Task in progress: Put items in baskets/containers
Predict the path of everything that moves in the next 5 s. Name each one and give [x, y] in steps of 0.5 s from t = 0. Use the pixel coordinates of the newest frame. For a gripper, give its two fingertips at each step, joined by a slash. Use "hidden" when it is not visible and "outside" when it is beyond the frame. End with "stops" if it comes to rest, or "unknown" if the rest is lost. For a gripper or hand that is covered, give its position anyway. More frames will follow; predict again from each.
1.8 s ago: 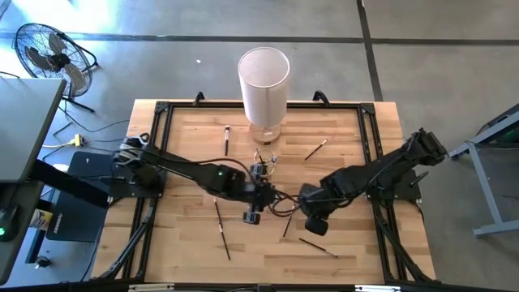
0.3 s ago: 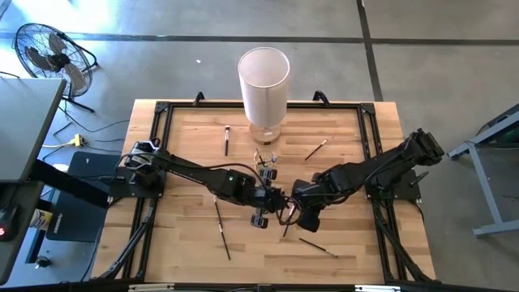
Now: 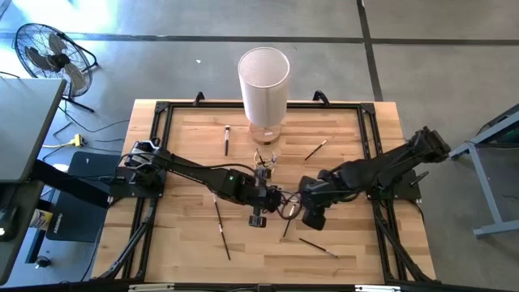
wide-headed makeup brush: [274, 200] [277, 193] [282, 183] [285, 178] [285, 180] [280, 173] [270, 154] [268, 162] stops
robot's left gripper: [273, 197]/[273, 198] [264, 198]/[264, 199] [276, 186]/[276, 186] [279, 184]/[279, 184] [279, 185]/[279, 190] [245, 165]/[246, 173] [219, 172]/[221, 177] [215, 173]/[216, 178] [214, 174]/[216, 180] [214, 175]/[216, 180] [226, 182]/[229, 186]
robot's right gripper: [309, 212]/[312, 203] [314, 213]/[318, 207] [290, 178]/[291, 173] [289, 163]/[291, 158] [286, 165]/[286, 164] [282, 168]/[282, 168] [263, 142]/[264, 141] [257, 153]/[259, 150] [265, 148]/[269, 143] [303, 171]/[304, 170] [319, 186]/[319, 186]

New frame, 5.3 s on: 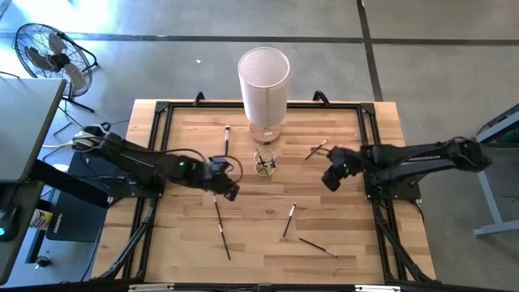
thin black makeup brush: [217, 208] [217, 208] [217, 208] [217, 208] [226, 192] [246, 157] [254, 140] hidden hidden [264, 162] [264, 162]
robot's left gripper: [230, 181]/[235, 184] [213, 188]/[219, 188] [211, 191]/[217, 191] [211, 194]/[215, 193] [229, 181]/[229, 181] [262, 124]/[262, 124] [275, 135]/[275, 135] [276, 150]/[277, 150] [270, 152]/[275, 156] [245, 147]/[250, 152] [234, 164]/[235, 164]
robot's right gripper: [324, 174]/[324, 174] [319, 169]/[319, 169] [319, 170]/[319, 170] [319, 170]/[319, 170] [319, 170]/[319, 170] [316, 168]/[316, 168] [316, 170]/[316, 170] [316, 170]/[316, 170] [316, 170]/[316, 170] [315, 161]/[315, 161] [307, 146]/[307, 146]

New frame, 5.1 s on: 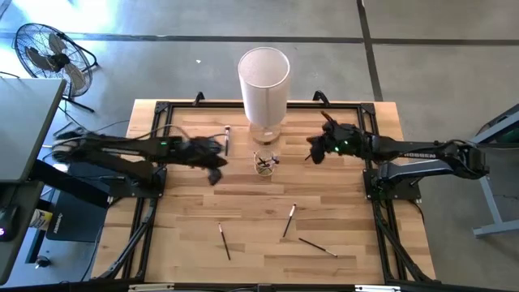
pale-tipped black makeup brush: [317, 148] [317, 148] [317, 148] [318, 148] [320, 149] [320, 156] [317, 156] hidden hidden [264, 155] [263, 161]
robot's left gripper: [229, 162]/[229, 163] [212, 146]/[212, 146] [211, 146]/[211, 146] [205, 144]/[205, 144] [203, 142]/[203, 142] [204, 136]/[204, 136] [208, 139]/[208, 139] [220, 148]/[220, 148] [227, 153]/[227, 153] stops
robot's right gripper: [306, 139]/[306, 139] [330, 125]/[330, 126] [325, 137]/[330, 138] [326, 139]/[331, 140] [322, 142]/[322, 141] [309, 144]/[309, 144] [312, 140]/[312, 140] [310, 153]/[310, 153] [281, 140]/[281, 140] [259, 147]/[259, 147] [265, 147]/[265, 142]

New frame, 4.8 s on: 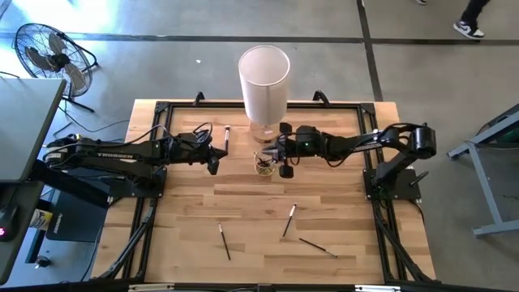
thick black makeup brush: [227, 140] [227, 140] [227, 140] [227, 140] [226, 140] [225, 151] [225, 167] hidden [265, 152] [267, 157] [267, 161]
robot's left gripper: [228, 153]/[228, 153] [220, 136]/[224, 139] [217, 125]/[223, 126] [223, 125]/[229, 126] [224, 127]/[230, 129] [224, 142]/[224, 143] [233, 147]/[233, 147] [262, 147]/[262, 147] [271, 138]/[271, 138] [274, 143]/[275, 145] [273, 149]/[275, 153]
robot's right gripper: [263, 153]/[263, 150] [277, 142]/[278, 136] [286, 138]/[289, 133] [289, 139]/[292, 134] [289, 139]/[292, 134] [291, 146]/[294, 141] [303, 164]/[305, 159] [301, 175]/[301, 171] [301, 182]/[301, 178] [301, 180]/[301, 176] [300, 177]/[300, 172]

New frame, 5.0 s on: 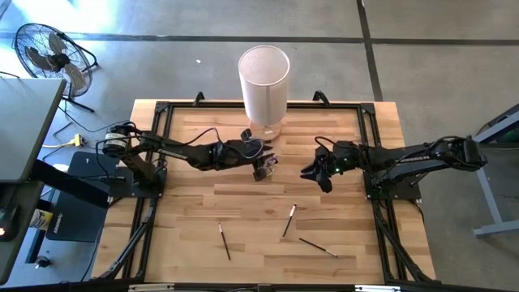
robot's left gripper: [273, 149]/[275, 153] [264, 142]/[269, 152] [255, 178]/[255, 178] [229, 183]/[229, 183] [204, 177]/[204, 177] [202, 177]/[202, 177] [201, 177]/[201, 177] [200, 177]/[200, 177] [201, 174]/[201, 174] [203, 164]/[203, 164] [205, 162]/[205, 162]
robot's right gripper: [300, 177]/[300, 172] [300, 176]/[300, 172] [299, 173]/[299, 169] [294, 167]/[294, 167] [294, 181]/[294, 181] [296, 202]/[300, 202] [295, 205]/[300, 206] [295, 208]/[296, 208] [287, 194]/[287, 194] [269, 149]/[269, 149] [258, 139]/[258, 138]

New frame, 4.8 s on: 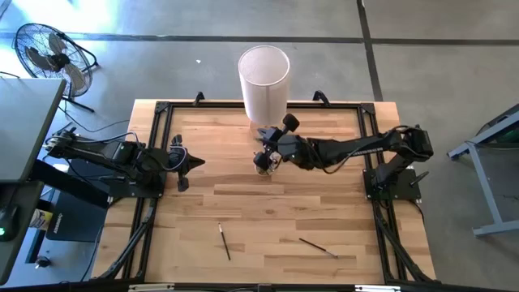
robot's left gripper: [205, 162]/[205, 162] [205, 162]/[205, 162] [205, 156]/[206, 162] [209, 159]/[212, 165] [215, 182]/[221, 184] [213, 211]/[219, 210] [214, 223]/[221, 222] [214, 225]/[221, 224] [214, 227]/[221, 225] [214, 224]/[221, 223] [216, 222]/[217, 222]
robot's right gripper: [258, 130]/[258, 130] [261, 149]/[261, 149] [265, 151]/[267, 147] [295, 186]/[295, 186] [319, 185]/[319, 185] [328, 182]/[328, 182] stops

